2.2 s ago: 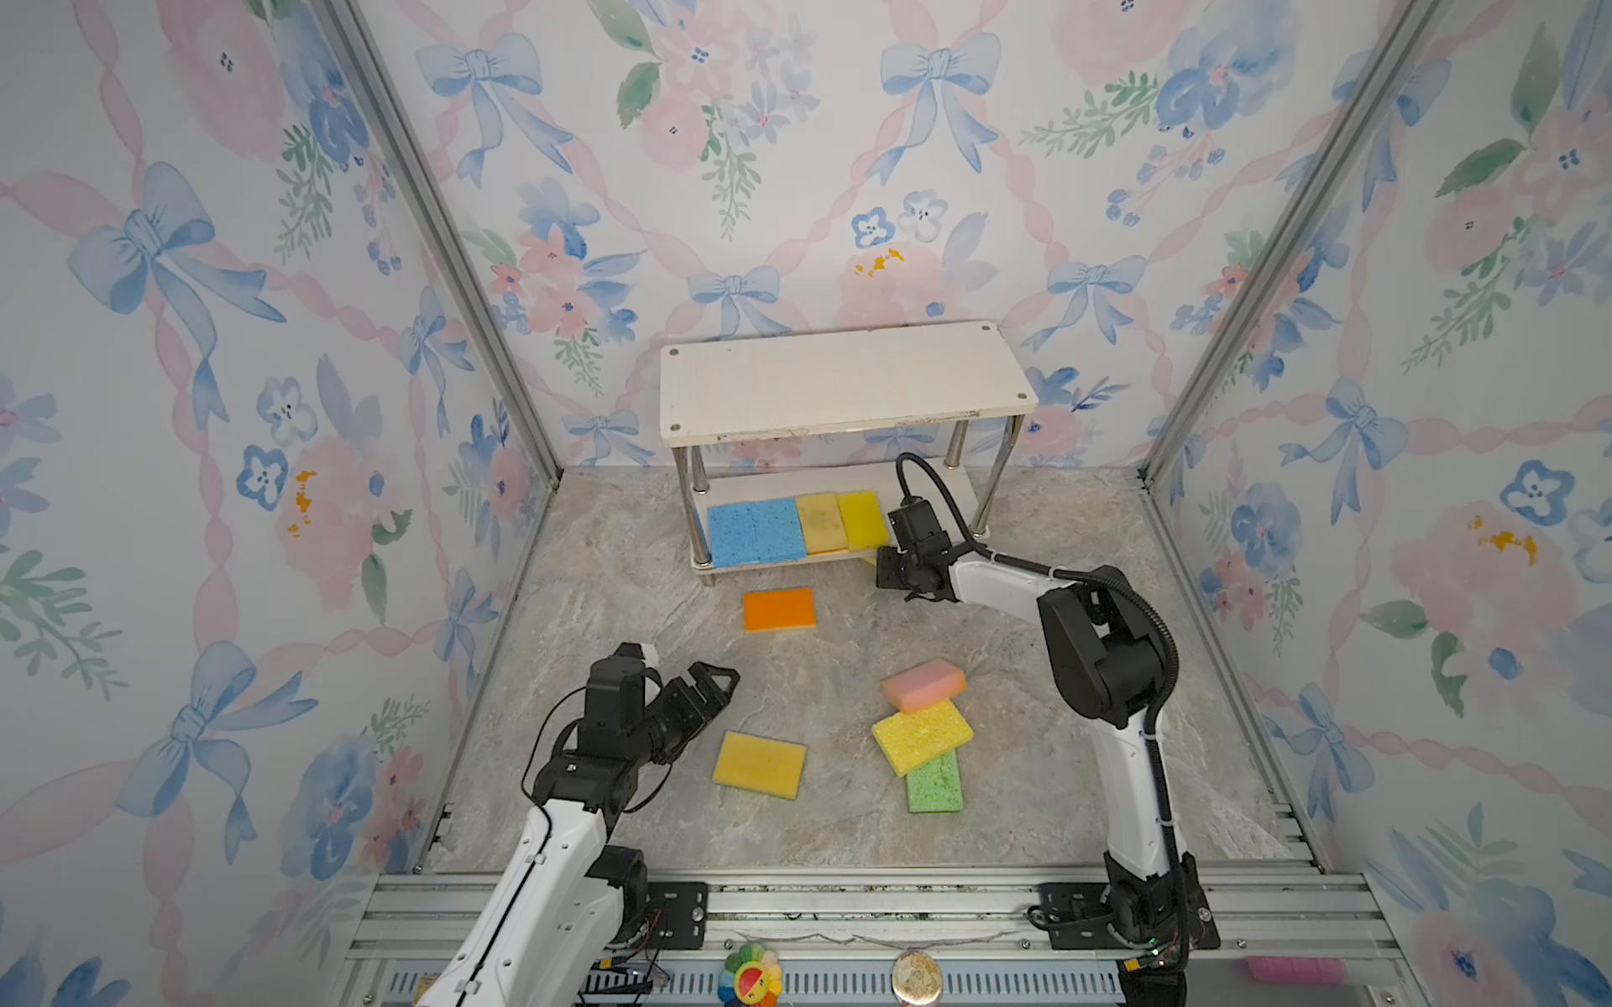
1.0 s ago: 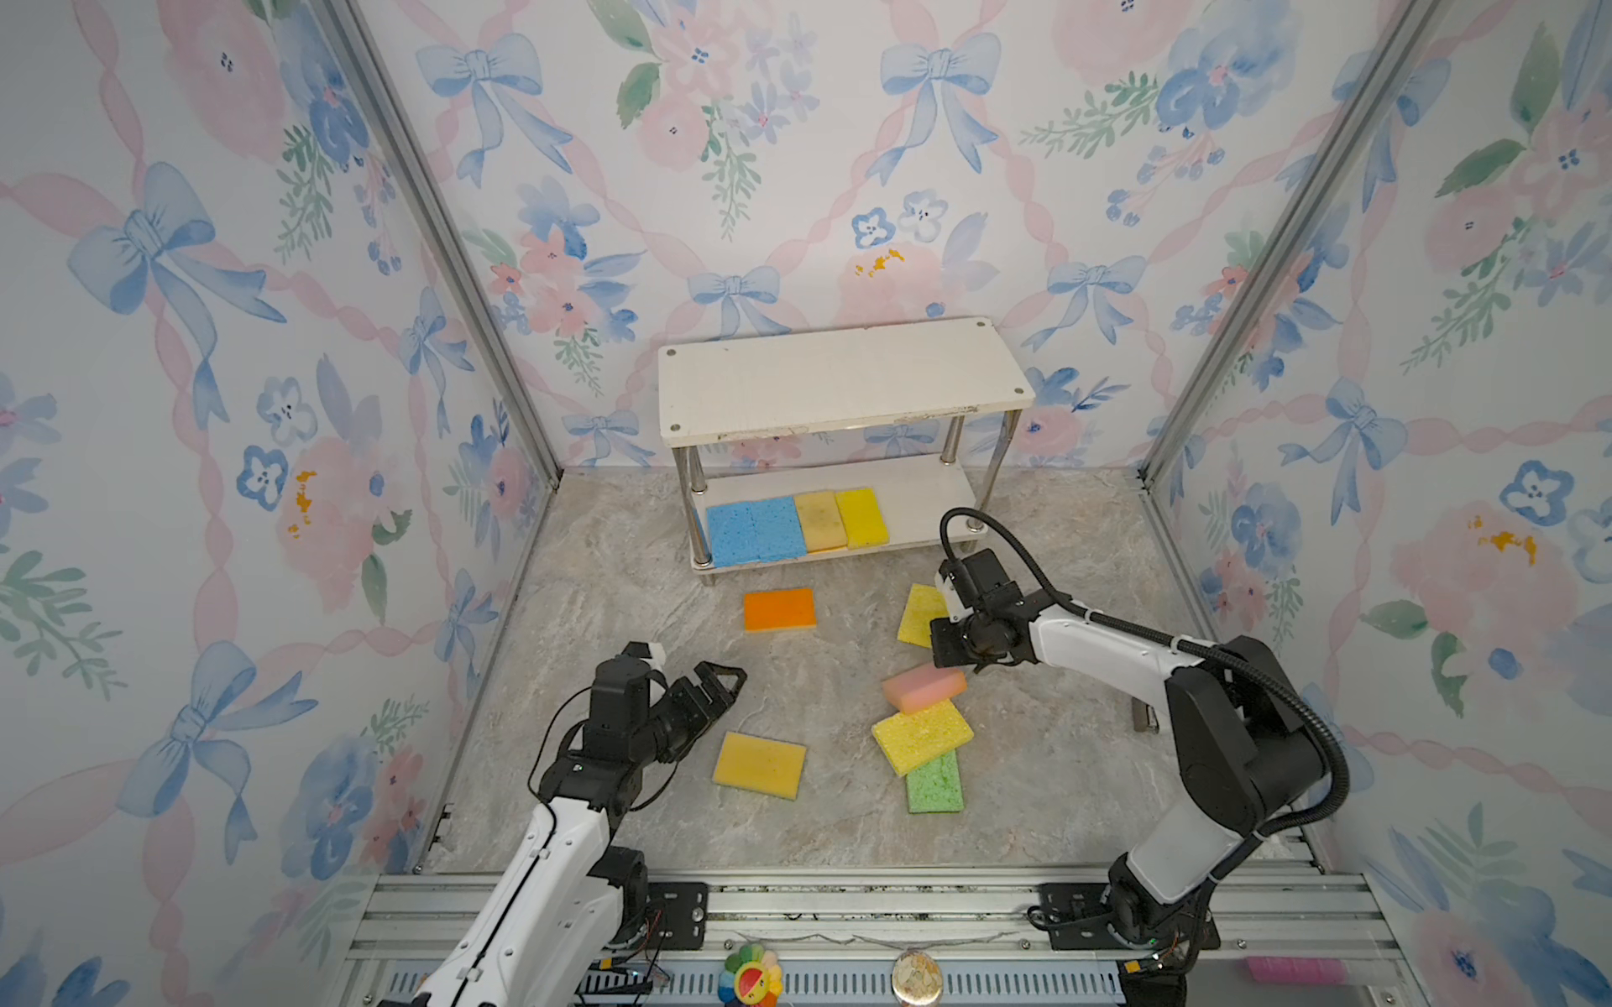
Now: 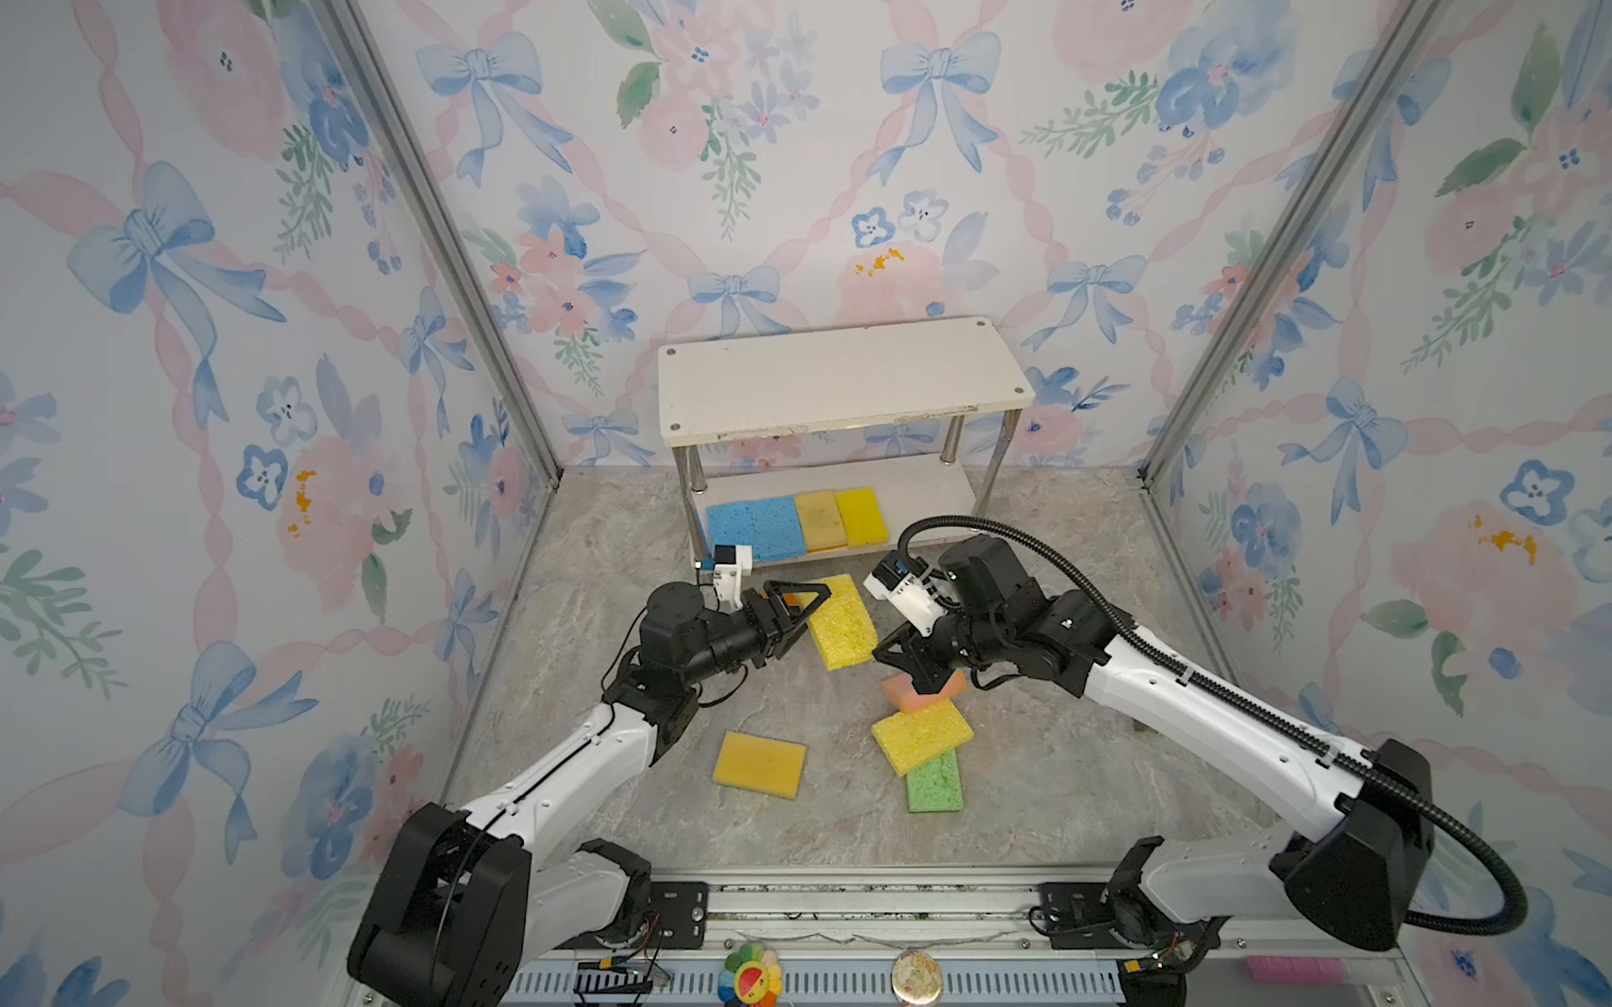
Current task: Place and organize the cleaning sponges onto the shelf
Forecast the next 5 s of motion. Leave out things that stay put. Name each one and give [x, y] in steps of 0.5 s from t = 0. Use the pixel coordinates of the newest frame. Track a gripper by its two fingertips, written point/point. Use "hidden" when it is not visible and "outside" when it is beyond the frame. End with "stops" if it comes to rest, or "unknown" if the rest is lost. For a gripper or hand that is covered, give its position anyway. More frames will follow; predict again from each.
light yellow porous sponge: [841, 619] [839, 614] [839, 614] [838, 611] [844, 605] [863, 593] [883, 581] [897, 552] [909, 518] [907, 508] [902, 504]
robot's left gripper: [819, 612]/[829, 592] [823, 600]/[824, 599] [825, 599]/[826, 598] [824, 596]/[825, 595] [824, 595]/[825, 594] [824, 593]/[825, 591] [819, 605]/[839, 576] [786, 608]/[803, 579] [759, 631]/[777, 599] [757, 643]/[776, 609] [755, 652]/[774, 618]
robot's right gripper: [875, 656]/[876, 656] [891, 648]/[916, 635] [880, 636]/[899, 644] [865, 649]/[882, 658] [862, 646]/[876, 653] [871, 646]/[872, 646] [907, 623]/[908, 623] [947, 568]/[947, 569] [941, 538]/[941, 538] [930, 529]/[931, 529] [917, 521]/[930, 524]

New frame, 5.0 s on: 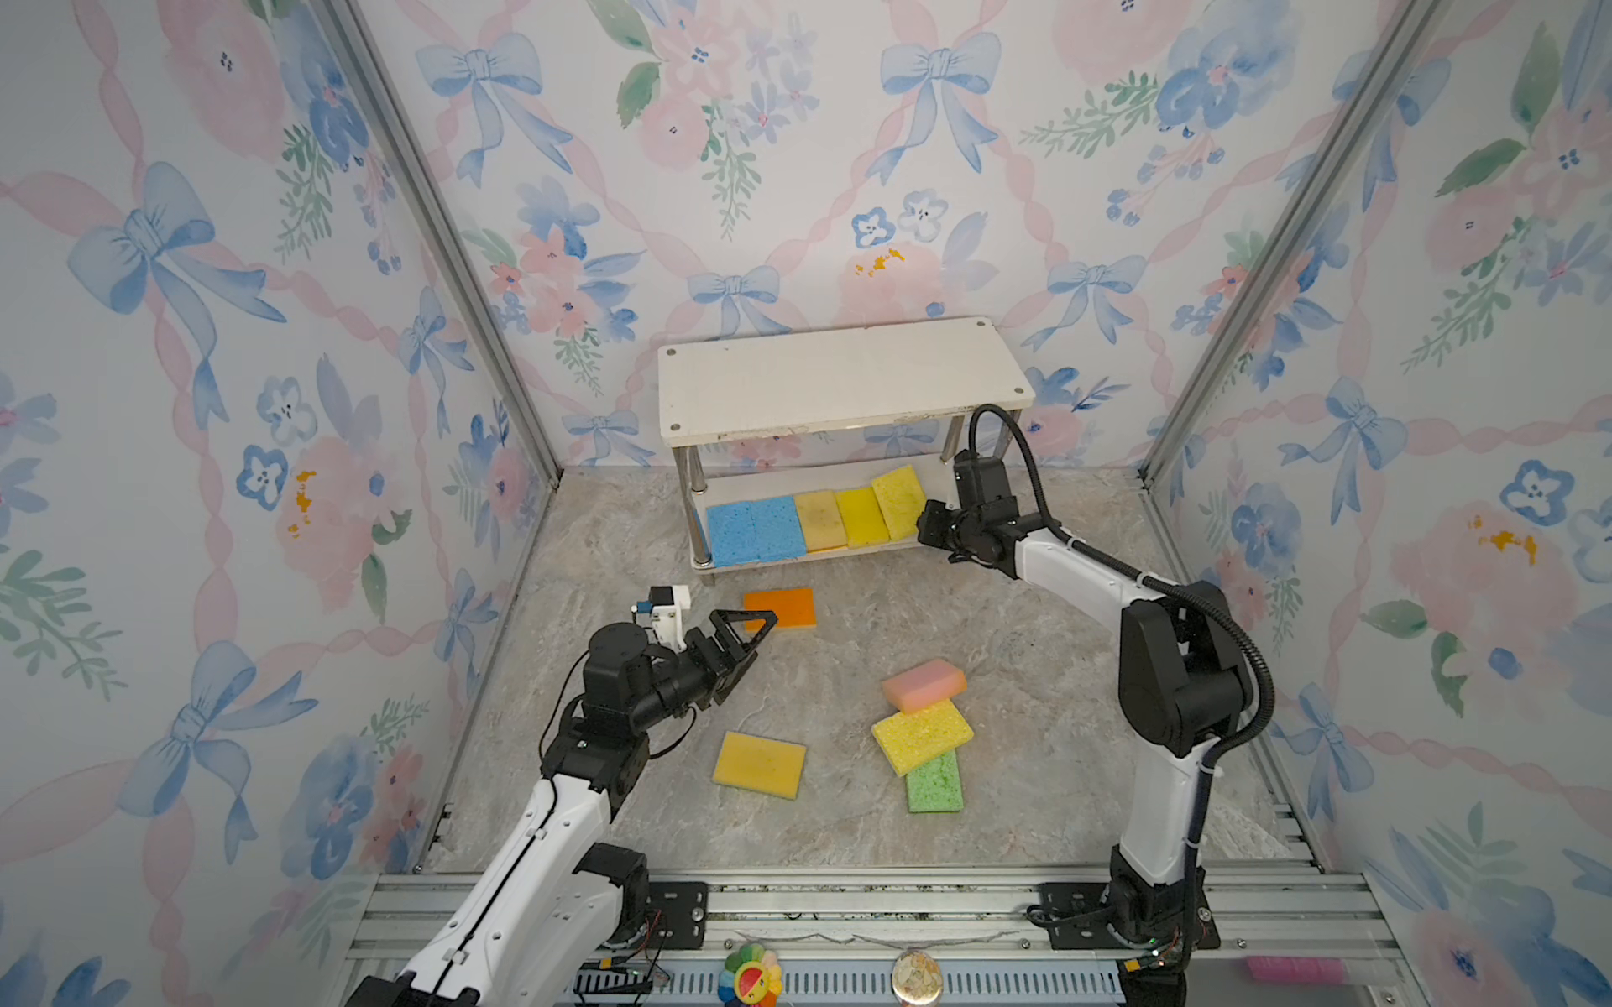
light yellow porous sponge: [902, 503] [904, 511] [905, 511] [906, 511] [907, 511] [905, 515] [901, 529] [894, 544] stops
robot's left gripper: [755, 652]/[774, 618] [754, 655]/[774, 620] [743, 636]/[769, 607] [728, 640]/[757, 606] [725, 648]/[754, 614] [723, 655]/[753, 619] [723, 655]/[753, 619] [721, 668]/[754, 630] [718, 686]/[759, 647] [720, 681]/[764, 650] [731, 648]/[767, 626]
robot's right gripper: [919, 520]/[929, 523] [923, 535]/[945, 541] [979, 542]/[1006, 554] [1051, 499]/[1067, 526] [1013, 423]/[1018, 448] [977, 443]/[976, 468] [980, 466]/[977, 492] [985, 496]/[994, 520] [1054, 532]/[1072, 558] [1031, 574]/[1054, 598] [1015, 581]/[1039, 604]

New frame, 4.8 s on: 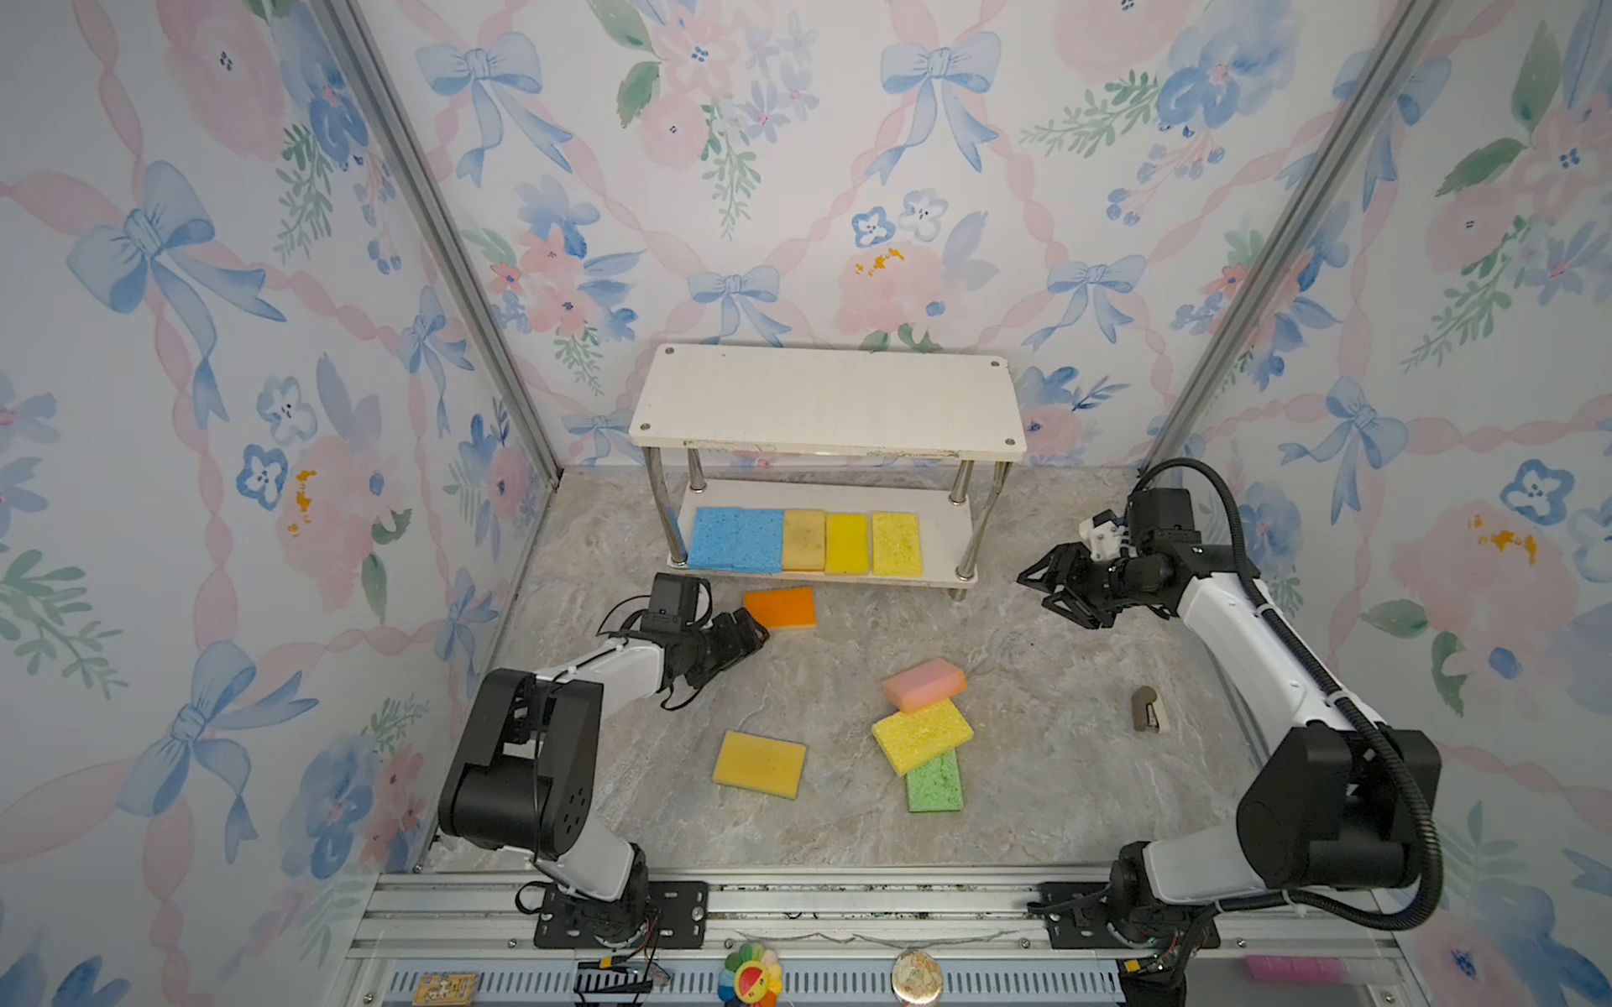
orange sponge: [778, 607] [778, 607] [780, 624] [793, 638] [826, 640] [844, 646] [846, 651] [826, 615] [776, 522] [733, 448] [722, 448]
robot's left gripper: [727, 662]/[767, 635] [734, 634]/[759, 619] [753, 622]/[756, 621] [750, 653]/[753, 651] [794, 642]/[796, 642] [802, 644]/[804, 644] [806, 648]/[808, 648] [777, 625]/[810, 623] [699, 530]/[716, 507] [730, 515]/[733, 492] [723, 496]/[725, 480]
robot's right gripper: [1019, 580]/[1042, 602] [1013, 582]/[1037, 604] [1007, 583]/[1032, 605] [979, 625]/[1011, 633] [889, 639]/[912, 628] [880, 654]/[905, 640] [860, 658]/[879, 649] [860, 636]/[863, 635] [820, 480]/[823, 482] [741, 470]/[742, 473] [731, 468]/[732, 471]

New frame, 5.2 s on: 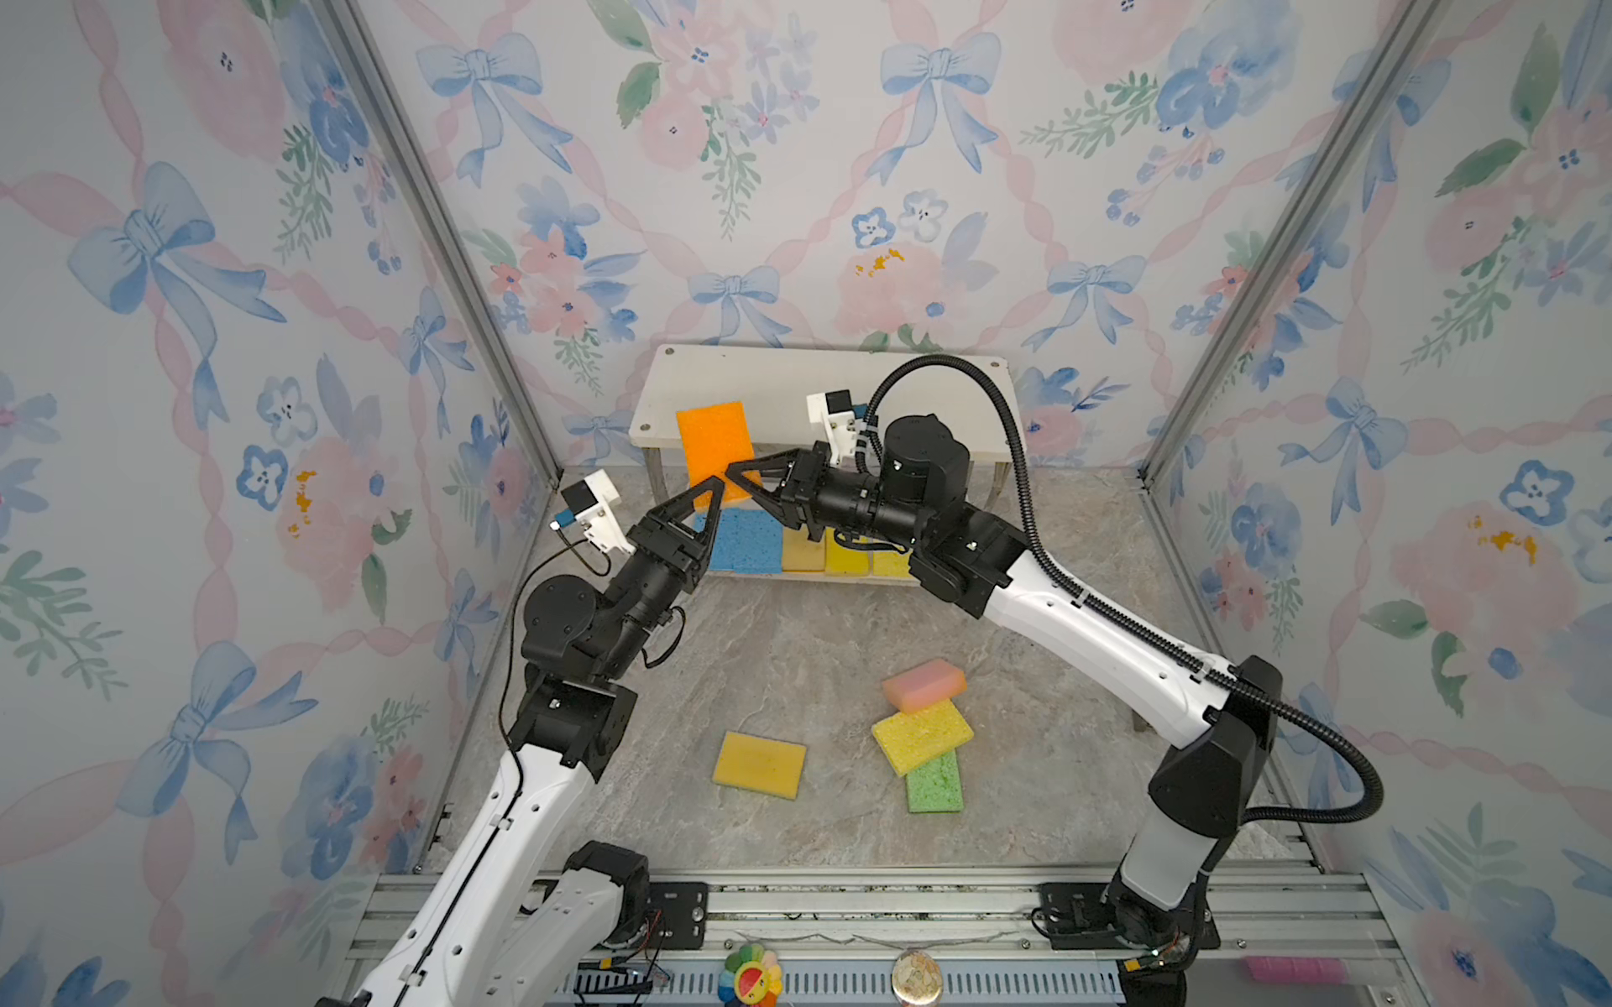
orange sponge: [718, 448] [691, 409] [677, 384] [675, 383] [675, 392] stops
robot's left gripper: [719, 491]/[720, 481] [696, 477]/[696, 475] [682, 403]/[684, 401] [674, 396]/[675, 393] [677, 423]/[680, 417] [658, 426]/[678, 380] [636, 419]/[667, 369] [632, 397]/[680, 357] [610, 402]/[666, 366] [637, 417]/[690, 383] [610, 414]/[663, 376]
robot's right gripper: [727, 471]/[729, 474] [743, 465]/[753, 484] [898, 431]/[910, 449] [887, 453]/[902, 471] [877, 455]/[893, 474] [872, 460]/[888, 478] [871, 457]/[886, 476] [876, 454]/[889, 474] [872, 455]/[885, 475] [868, 466]/[883, 486] [863, 471]/[878, 490]

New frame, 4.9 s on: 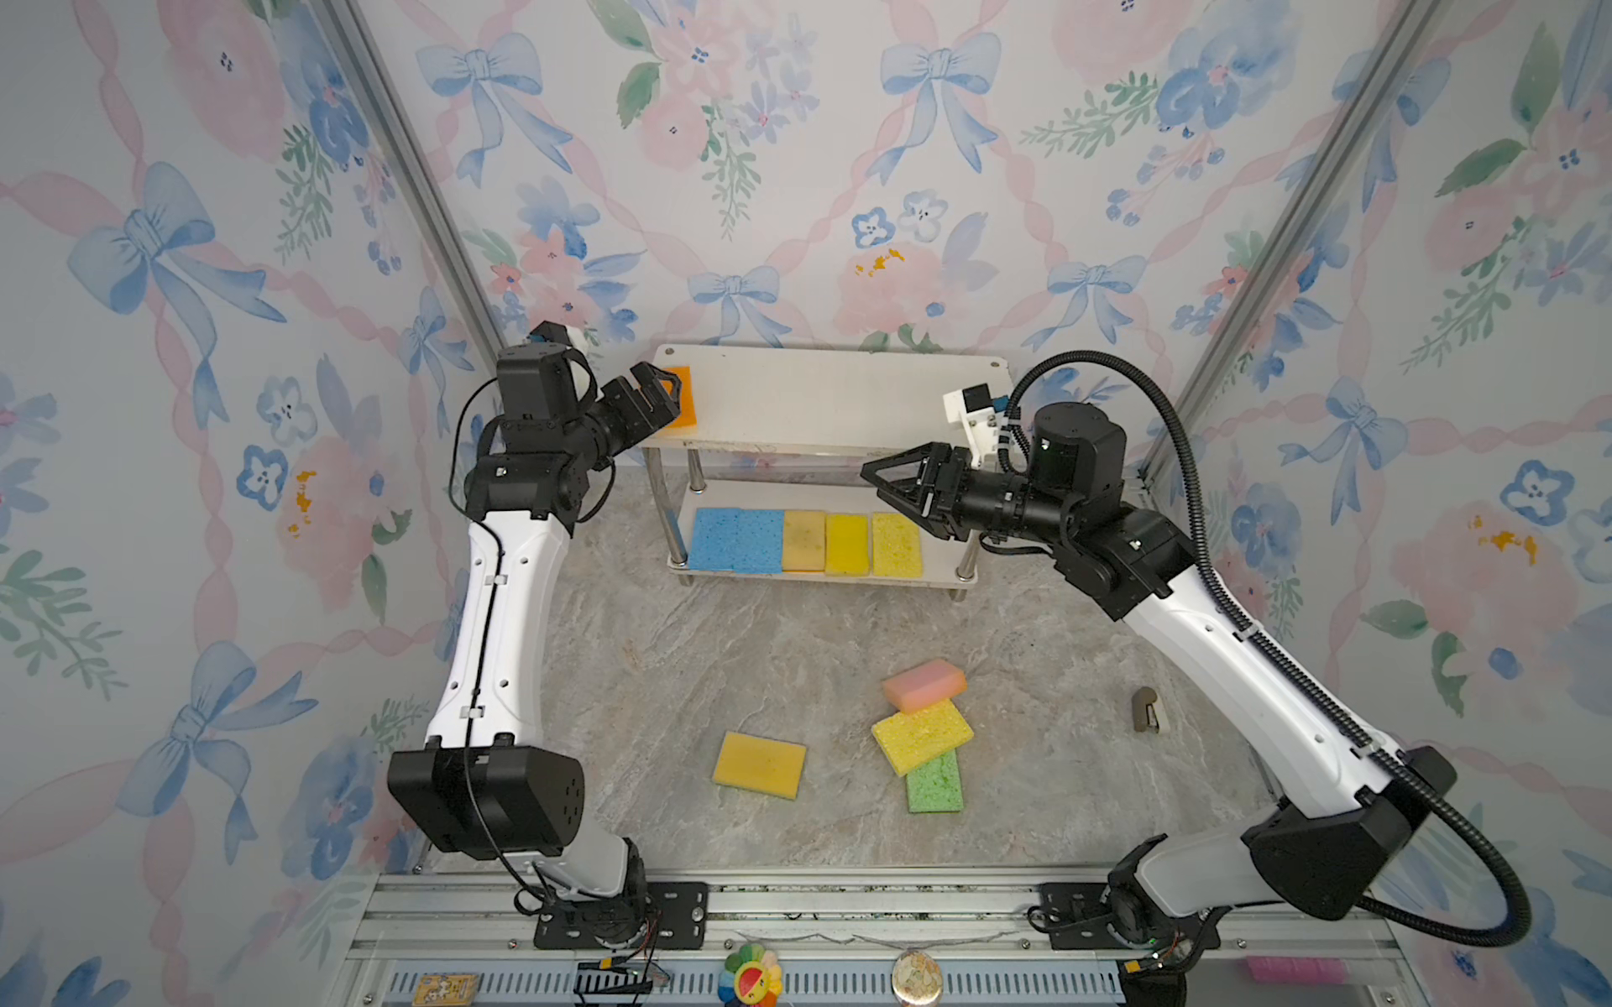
pink sponge: [924, 685] [924, 685] [924, 685] [924, 685] [924, 685] [924, 685] [924, 685] [924, 685] [924, 684] [922, 680] [903, 640]
robot's left gripper: [623, 415]/[677, 379] [604, 371]/[649, 328] [628, 375]/[670, 332] [645, 373]/[686, 331] [649, 371]/[691, 329] [613, 365]/[663, 324] [709, 610]/[757, 587] [737, 676]/[780, 643] [746, 646]/[790, 615] [749, 649]/[793, 617] [775, 635]/[813, 606]
robot's right gripper: [863, 471]/[878, 490] [861, 475]/[877, 493] [863, 474]/[879, 492] [874, 469]/[890, 488] [874, 470]/[891, 489] [938, 476]/[972, 506] [979, 645]/[1022, 673] [942, 655]/[979, 690] [936, 657]/[969, 690] [939, 670]/[954, 686] [916, 606]/[926, 612]

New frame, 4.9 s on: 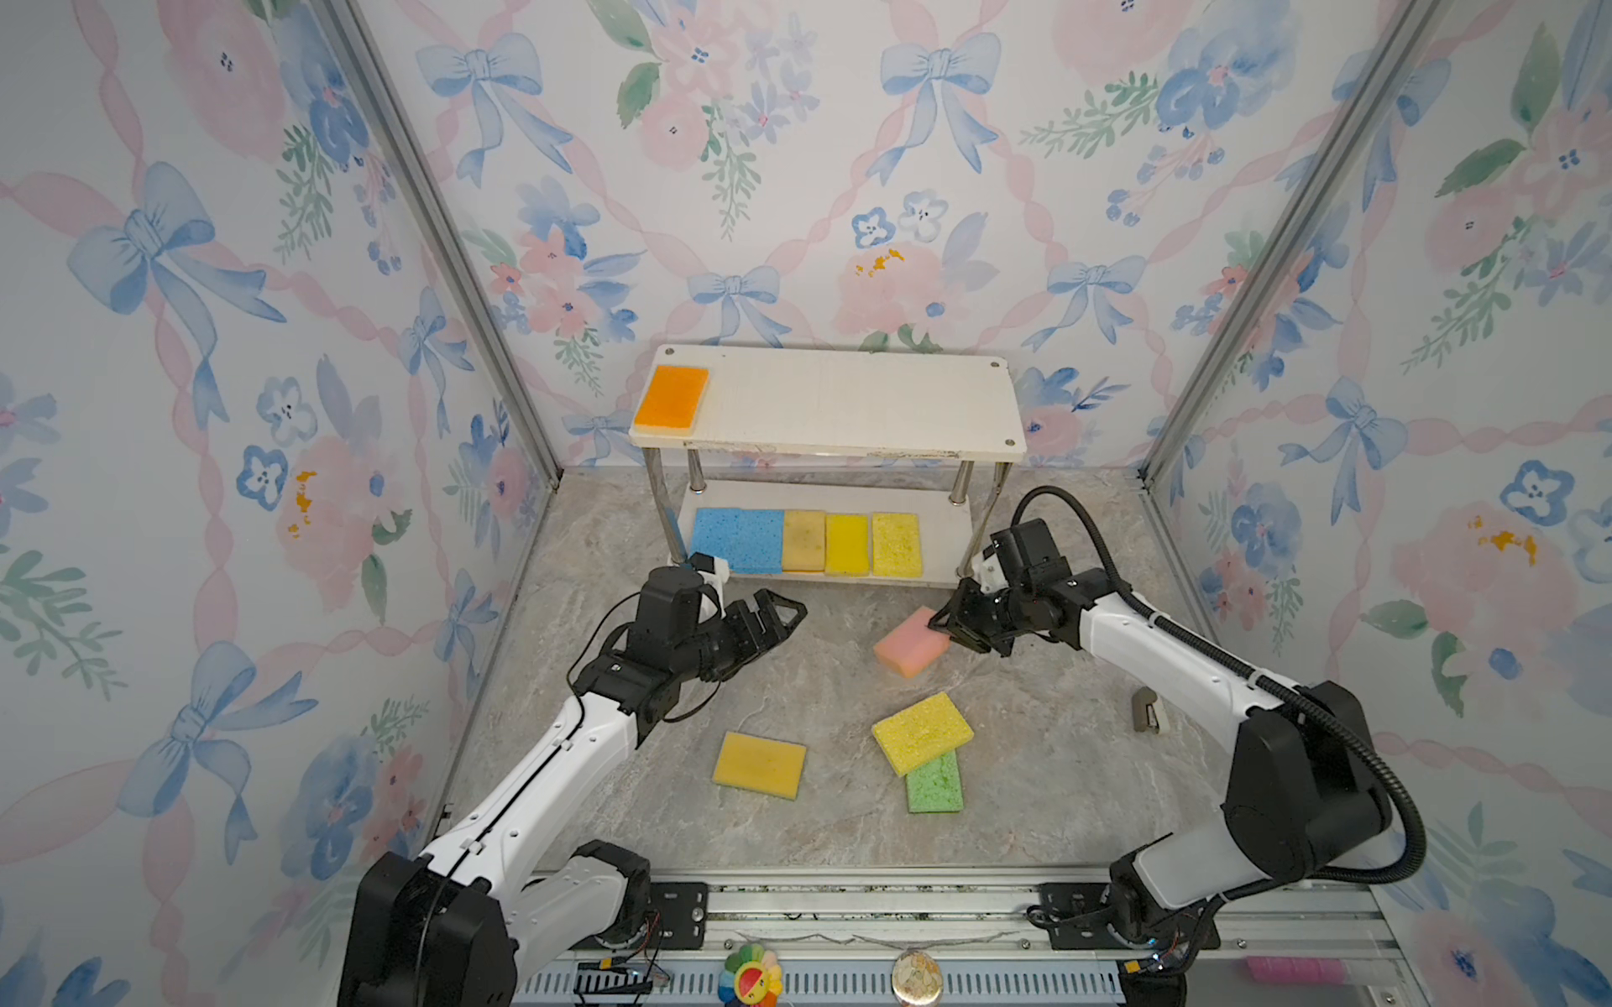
pink sponge: [912, 642] [866, 632] [851, 627] [840, 621] [829, 614] [803, 592] [799, 594] [797, 591] [812, 564] [819, 471] [767, 415]
robot's left gripper: [763, 640]/[805, 610] [813, 621]/[835, 594] [823, 629]/[837, 608] [826, 623]/[836, 600] [828, 607]/[830, 601] [799, 588]/[802, 582] [793, 590]/[796, 585] [791, 585]/[794, 580] [767, 594]/[788, 562] [723, 650]/[748, 611] [727, 668]/[757, 635]
robot's right gripper: [929, 625]/[940, 632] [878, 606]/[883, 609] [848, 594]/[852, 597] [841, 589]/[845, 592] [843, 581]/[861, 590] [839, 617]/[869, 622] [815, 619]/[838, 623] [807, 628]/[816, 629] [825, 613]/[826, 614] [838, 511]/[840, 511] [768, 453]/[769, 455]

